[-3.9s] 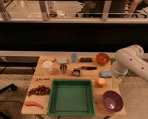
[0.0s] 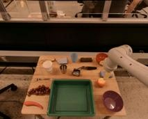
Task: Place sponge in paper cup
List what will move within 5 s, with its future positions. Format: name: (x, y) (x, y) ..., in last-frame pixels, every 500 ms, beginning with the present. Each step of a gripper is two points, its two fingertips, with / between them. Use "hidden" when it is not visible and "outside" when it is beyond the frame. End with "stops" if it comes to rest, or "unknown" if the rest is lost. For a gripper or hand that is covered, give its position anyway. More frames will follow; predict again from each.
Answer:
robot's right gripper: (104, 78)/(100, 63) (105, 78)/(99, 64) (107, 76)/(102, 62) (107, 76)/(102, 63) (107, 76)/(102, 63) (106, 77)/(100, 64) (107, 75)/(103, 63) (108, 76)/(103, 64) (109, 77)/(104, 65) (109, 77)/(106, 65) (109, 77)/(106, 65)

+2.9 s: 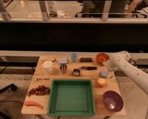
blue sponge: (106, 74) (106, 74) (106, 74) (106, 74) (106, 74) (106, 74) (106, 74) (105, 73) (103, 72) (101, 71) (99, 70)
robot's right gripper: (107, 75)/(103, 63) (108, 76)/(103, 63) (109, 77)/(104, 65) (109, 77)/(106, 65) (109, 77)/(106, 65) (109, 78)/(106, 66) (110, 79)/(107, 66) (106, 79)/(103, 67) (105, 79)/(102, 67) (105, 78)/(102, 68) (105, 77)/(103, 69)

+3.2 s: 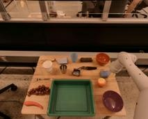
blue sponge: (106, 74) (104, 73) (102, 72) (100, 71) (98, 70) (97, 69) (95, 68) (93, 66) (91, 65) (89, 64) (88, 63)
robot's right gripper: (108, 79)/(105, 66) (106, 79)/(103, 67) (104, 78)/(102, 68) (105, 78)/(102, 68) (104, 76)/(102, 70) (103, 73)/(102, 72) (101, 71)/(101, 70) (100, 69)/(100, 68) (97, 67)/(97, 66) (91, 65)/(91, 64) (87, 63)/(87, 62)

